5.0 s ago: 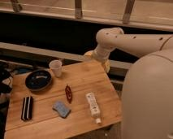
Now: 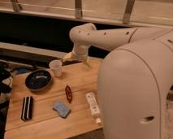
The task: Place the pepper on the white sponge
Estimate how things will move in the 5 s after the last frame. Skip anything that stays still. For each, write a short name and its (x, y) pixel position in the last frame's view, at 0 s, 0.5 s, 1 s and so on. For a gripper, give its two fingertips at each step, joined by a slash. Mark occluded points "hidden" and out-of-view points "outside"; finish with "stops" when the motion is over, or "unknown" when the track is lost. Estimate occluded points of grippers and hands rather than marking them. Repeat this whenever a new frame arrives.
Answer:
robot's right gripper: (68, 63)/(90, 68) (66, 64)/(89, 69) (64, 65)/(87, 69) (64, 65)/(87, 70) (63, 66)/(86, 70) (63, 68)/(86, 72) (63, 69)/(86, 73) (63, 70)/(86, 74) (63, 72)/(86, 75) (63, 73)/(86, 76) (63, 75)/(86, 78)

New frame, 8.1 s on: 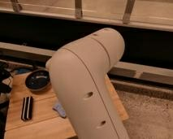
robot's right gripper: (58, 89)/(77, 87) (61, 90)/(75, 90) (58, 92)/(72, 91) (56, 93)/(70, 92) (55, 94)/(73, 91) (54, 94)/(74, 92) (54, 95)/(75, 92) (55, 94)/(76, 92) (58, 92)/(77, 92) (58, 94)/(77, 93) (58, 94)/(77, 93)

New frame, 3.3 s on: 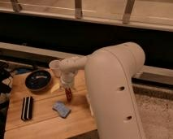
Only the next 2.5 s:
robot's right gripper: (55, 94)/(75, 92) (59, 91)/(79, 91) (56, 95)/(75, 93) (58, 93)/(77, 92) (58, 94)/(77, 93) (57, 95)/(77, 93)

